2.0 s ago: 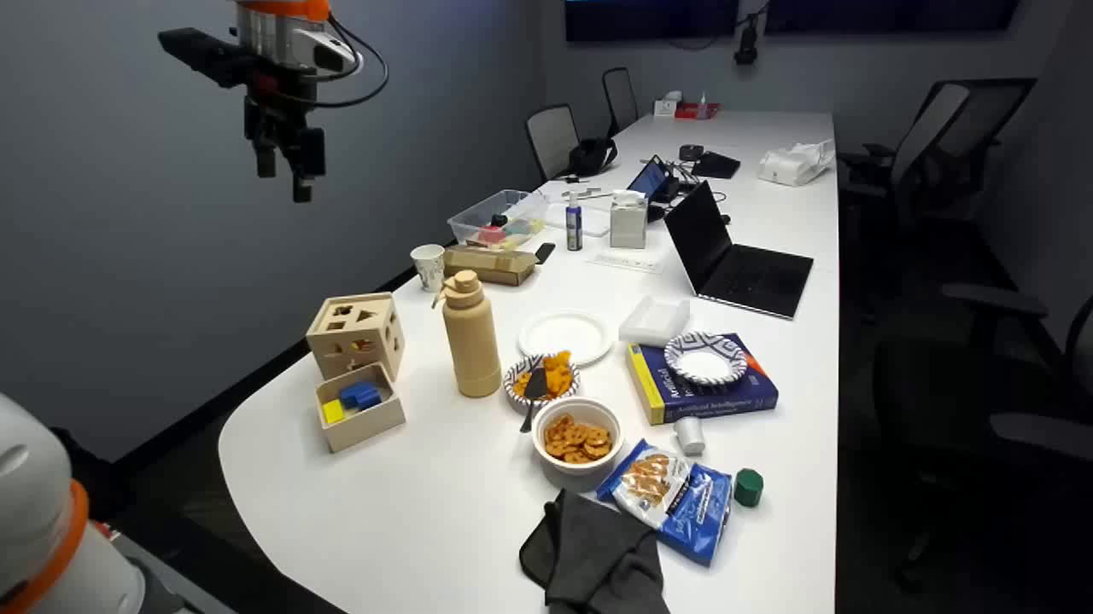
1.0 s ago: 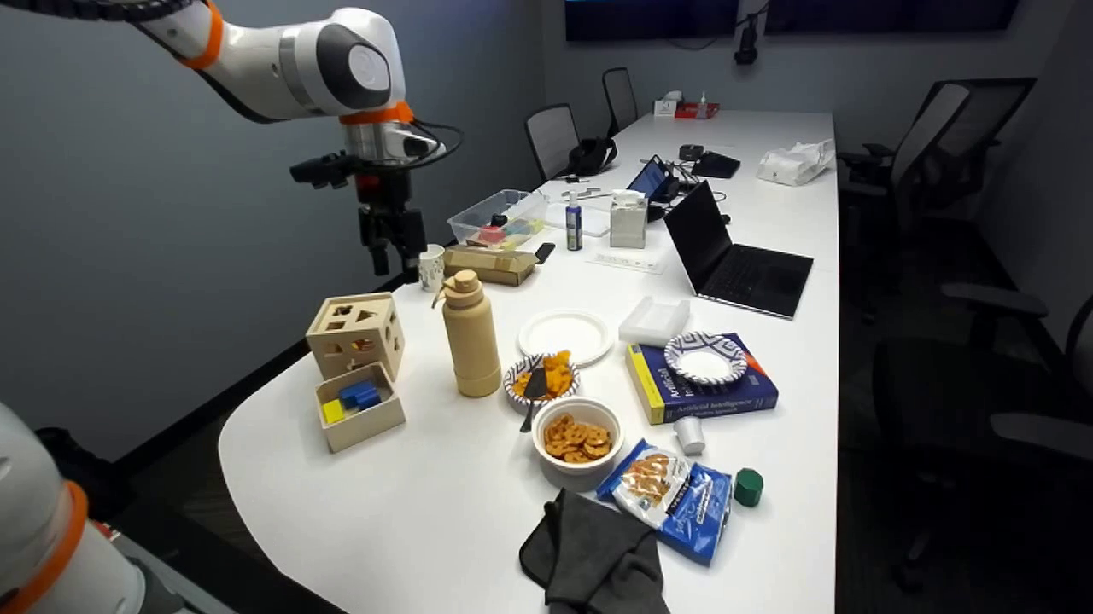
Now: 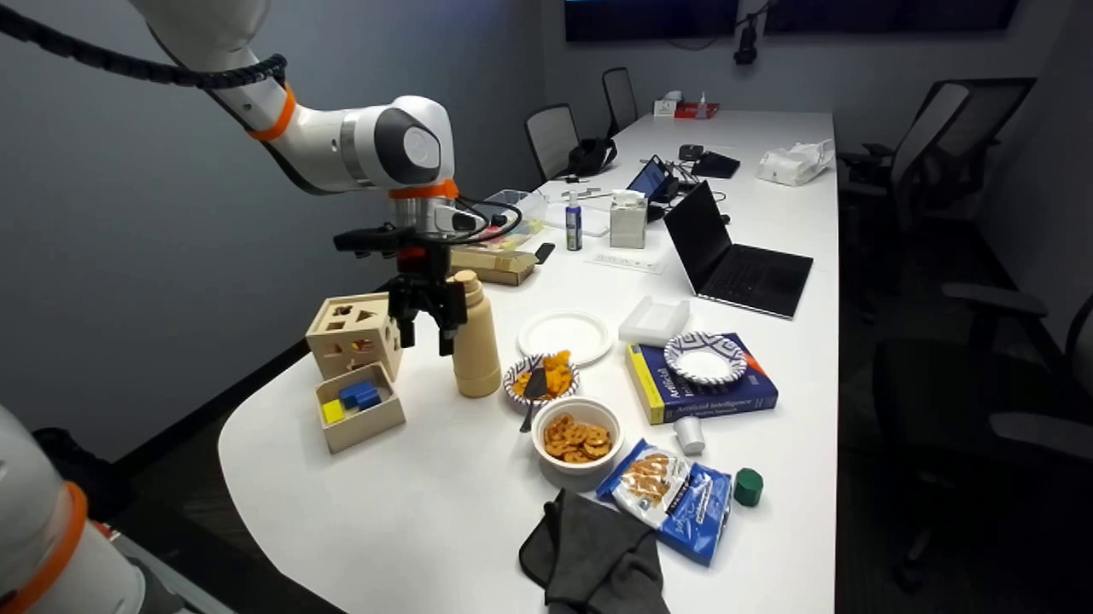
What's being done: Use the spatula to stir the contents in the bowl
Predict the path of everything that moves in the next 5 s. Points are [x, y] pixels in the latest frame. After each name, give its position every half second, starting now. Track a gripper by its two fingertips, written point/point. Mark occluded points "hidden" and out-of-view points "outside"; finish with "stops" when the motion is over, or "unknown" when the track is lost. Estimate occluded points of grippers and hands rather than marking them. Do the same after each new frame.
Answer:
metal spatula: [533, 394] [533, 394] [533, 394] [533, 394] [533, 394] [533, 394] [533, 394] [534, 394] [555, 391] [557, 387] [560, 382]
gripper: [448, 354]/[411, 348] [460, 355]/[425, 347] [504, 370]/[468, 366] [520, 377]/[485, 382] [525, 390]/[491, 399] [526, 402]/[495, 414] [535, 411]/[506, 424] [540, 421]/[522, 428] [535, 426]/[532, 427] [538, 423]/[537, 424] [530, 411]/[529, 412]

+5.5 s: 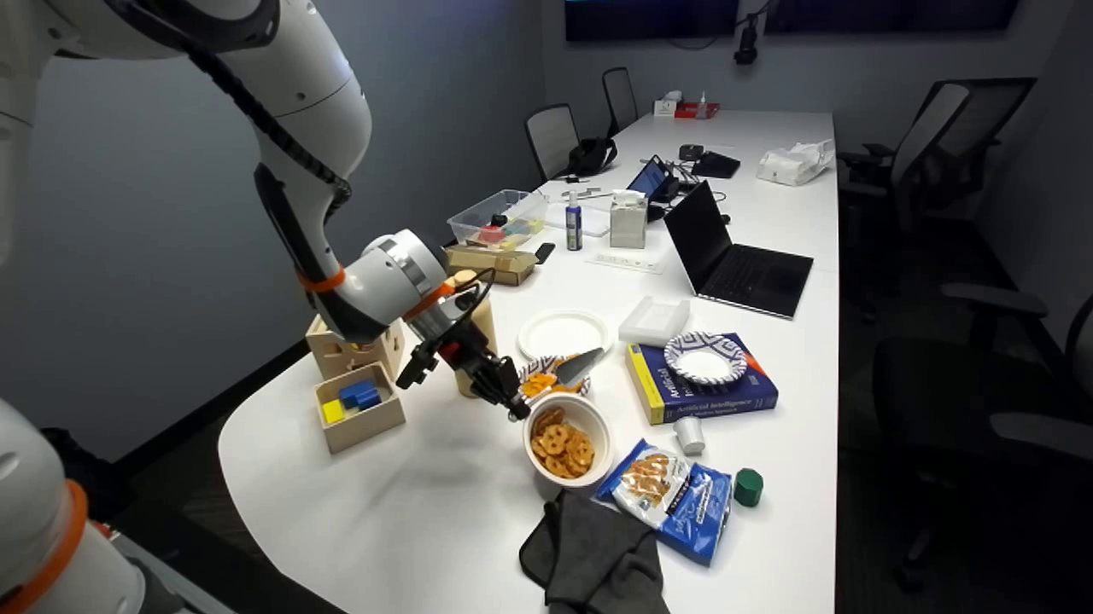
metal spatula: [562, 379] [563, 387] [564, 393] [569, 392] [568, 391] [560, 413] [558, 423] [550, 437] [542, 449] [535, 452] [522, 450]
white bowl of pretzels: [569, 442] [570, 446] [568, 448] [570, 450] [570, 450] [570, 450] [570, 450] [569, 451] [564, 456] [556, 461] [541, 465]
gripper: [528, 413]/[527, 413] [527, 422]/[526, 422] [527, 423]/[525, 423] [532, 425]/[531, 424] [525, 417]/[523, 417] [506, 430]/[504, 430] [518, 436]/[516, 436] [515, 444]/[513, 444] [504, 452]/[501, 452] [495, 449]/[493, 449] [487, 447]/[485, 447]

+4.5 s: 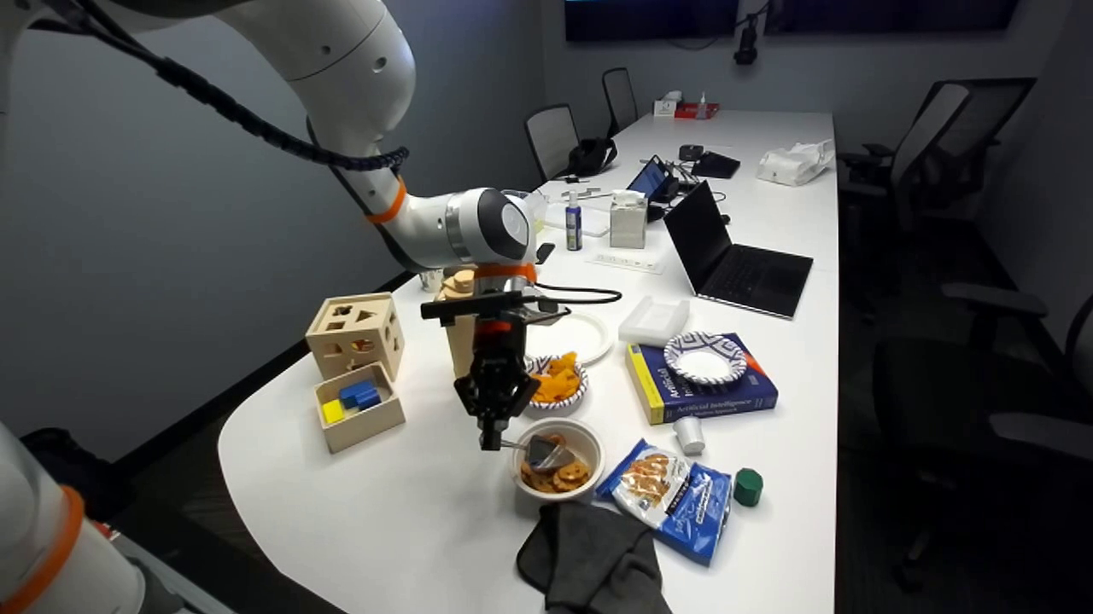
metal spatula: [536, 452] [523, 449] [507, 460] [509, 470] [514, 462] [511, 454] [494, 474] [497, 473] [492, 464] [480, 469] [468, 474]
white bowl of pretzels: [557, 460] [541, 464] [535, 471] [535, 471] [531, 466] [526, 466] [521, 479] [521, 479] [519, 479] [512, 482] [506, 484]
gripper: [495, 450]/[493, 450] [488, 447]/[485, 447] [472, 453]/[469, 453] [464, 456]/[462, 456] [473, 457]/[471, 457] [472, 450]/[470, 450] [452, 457]/[450, 457] [453, 457]/[451, 457] [451, 451]/[448, 451] [435, 448]/[433, 448] [424, 455]/[421, 455]

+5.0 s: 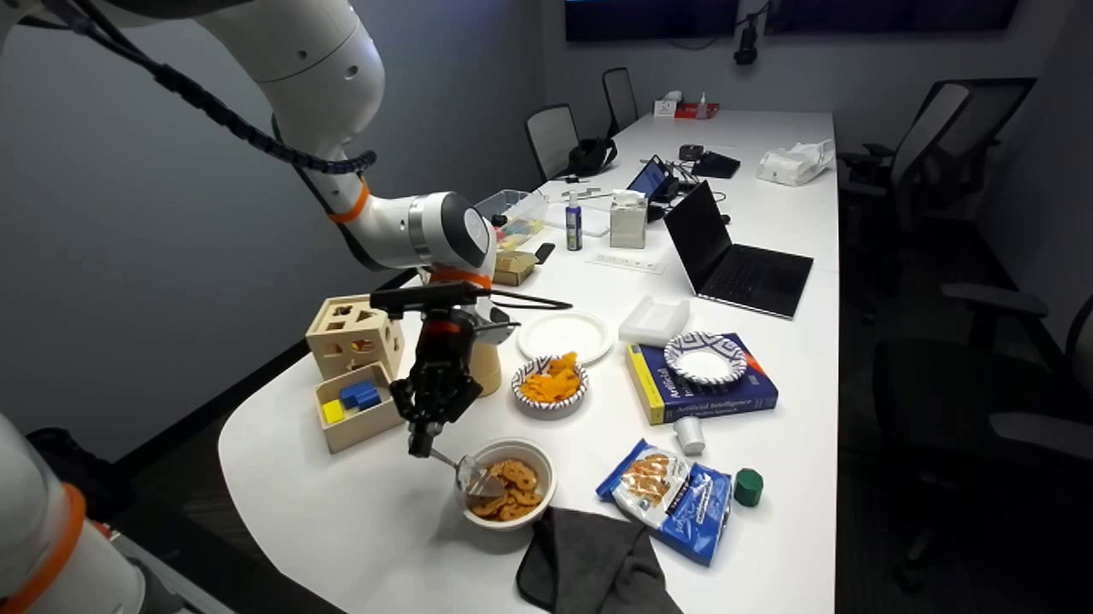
metal spatula: [468, 474] [477, 482] [485, 478] [487, 466] [482, 462] [473, 475] [476, 478] [487, 472] [494, 464] [506, 447] [511, 433]
white bowl of pretzels: [506, 484] [506, 483] [502, 481] [497, 478] [492, 478] [490, 479] [493, 483] [503, 490] [508, 487] [520, 466] [528, 450]
gripper: [424, 455]/[421, 455] [432, 463]/[430, 463] [436, 466]/[434, 466] [450, 453]/[448, 453] [446, 451]/[443, 451] [434, 453]/[431, 453] [434, 469]/[431, 469] [446, 464]/[444, 464] [450, 458]/[448, 458] [462, 445]/[460, 445] [472, 437]/[470, 437]

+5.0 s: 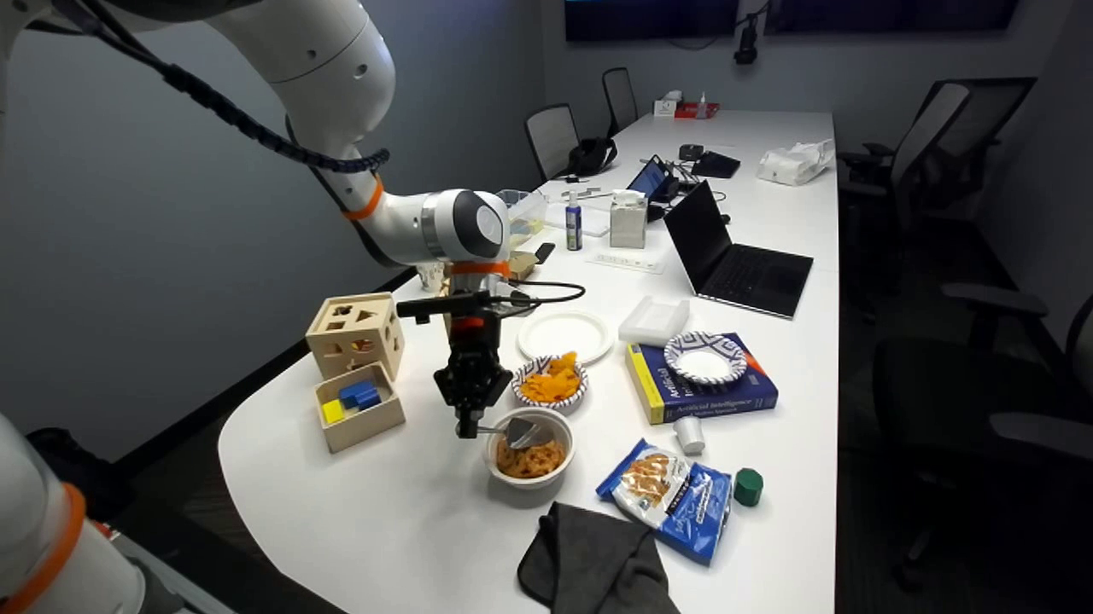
metal spatula: [511, 433] [491, 444] [479, 458] [482, 453] [491, 432] [508, 410] [518, 391] [525, 384] [533, 385] [539, 388] [540, 391]
gripper: [472, 437]/[470, 437] [452, 446]/[450, 445] [436, 457]/[433, 457] [441, 455]/[438, 455] [452, 441]/[450, 441] [472, 432]/[470, 432] [492, 419]/[490, 419] [496, 421]/[494, 421] [515, 422]/[512, 421] [527, 426]/[525, 426] [538, 424]/[524, 422]

